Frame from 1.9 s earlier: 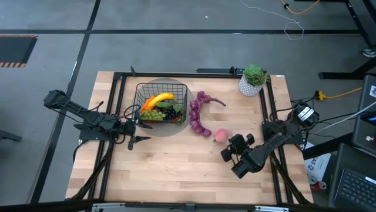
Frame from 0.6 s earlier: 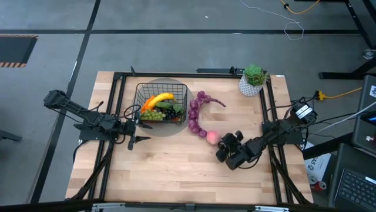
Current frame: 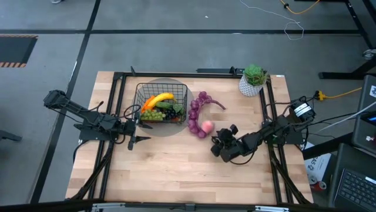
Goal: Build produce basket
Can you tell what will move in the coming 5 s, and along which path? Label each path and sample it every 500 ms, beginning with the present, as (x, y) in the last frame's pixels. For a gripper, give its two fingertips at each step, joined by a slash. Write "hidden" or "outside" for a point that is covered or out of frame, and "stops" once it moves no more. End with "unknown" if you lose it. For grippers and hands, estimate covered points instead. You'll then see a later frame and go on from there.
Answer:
pink peach: (207, 127) (204, 117) (202, 114) (202, 119) (210, 126) (213, 133) (208, 137) (206, 140) stops
robot's right gripper: (212, 137)/(216, 132) (213, 128)/(218, 123) (210, 115)/(215, 113) (202, 129)/(206, 125) (208, 142)/(211, 138) (223, 130)/(227, 127) (218, 135)/(222, 132) (214, 145)/(217, 141) (213, 148)/(216, 144) stops

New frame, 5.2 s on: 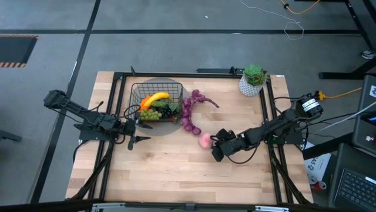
pink peach: (206, 141) (206, 141) (206, 141) (206, 141) (205, 141) (204, 141) (204, 141) (203, 141) (200, 142) (198, 141) (194, 137)
robot's right gripper: (212, 148)/(215, 144) (213, 148)/(216, 144) (214, 147)/(217, 143) (212, 144)/(215, 141) (212, 144)/(215, 141) (210, 145)/(213, 143) (210, 145)/(212, 143) (210, 143)/(211, 142) (208, 141)/(208, 141) (204, 136)/(204, 136) (196, 135)/(196, 135)

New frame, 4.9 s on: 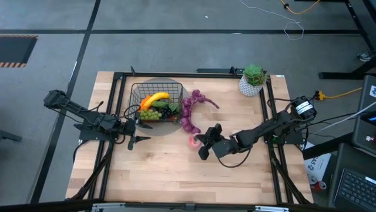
pink peach: (196, 141) (186, 123) (176, 106) (164, 95) (151, 95) (151, 95) (157, 104) (166, 100) (173, 97) stops
robot's right gripper: (196, 136)/(196, 136) (189, 128)/(189, 128) (174, 103)/(174, 103) (171, 84)/(171, 84) (151, 88)/(151, 88) (151, 89)/(151, 89) (151, 87)/(153, 82) (154, 95)/(157, 89) (172, 103)/(175, 97) (193, 111)/(196, 105) (197, 113)/(200, 106)

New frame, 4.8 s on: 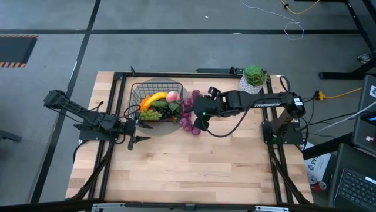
string of purple onions: (193, 110) (193, 110) (193, 110) (193, 110) (193, 110) (193, 110) (193, 110) (195, 108) (196, 98) (193, 74) (179, 65)
robot's right gripper: (197, 111)/(200, 105) (205, 114)/(206, 107) (209, 106)/(210, 99) (207, 102)/(209, 96) (207, 103)/(209, 98) (210, 104)/(212, 99) (209, 103)/(210, 101) (215, 101)/(215, 101) (214, 93)/(214, 92) (209, 74)/(209, 74) (197, 56)/(198, 56)

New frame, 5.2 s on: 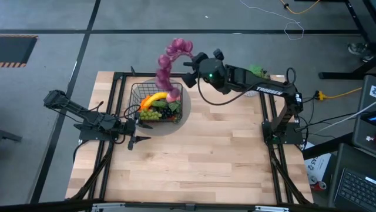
string of purple onions: (172, 64) (166, 79) (160, 95) (156, 99) (152, 101) (151, 101) (151, 99) (149, 98) stops
robot's right gripper: (192, 59)/(193, 59) (182, 78)/(182, 77) (177, 87)/(177, 87) (173, 96)/(173, 96) (166, 99)/(167, 99) (171, 100)/(171, 100) (171, 102)/(172, 100) (166, 103)/(168, 97) (165, 104)/(168, 98) (154, 85)/(158, 79) (158, 91)/(160, 86)

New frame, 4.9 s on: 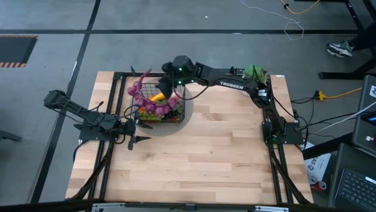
robot's right gripper: (155, 86)/(158, 81) (186, 106)/(188, 101) (220, 125)/(220, 119) (233, 138)/(235, 134) (227, 133)/(228, 128) (228, 134)/(228, 128) (233, 134)/(232, 128) (237, 132)/(236, 125) stops

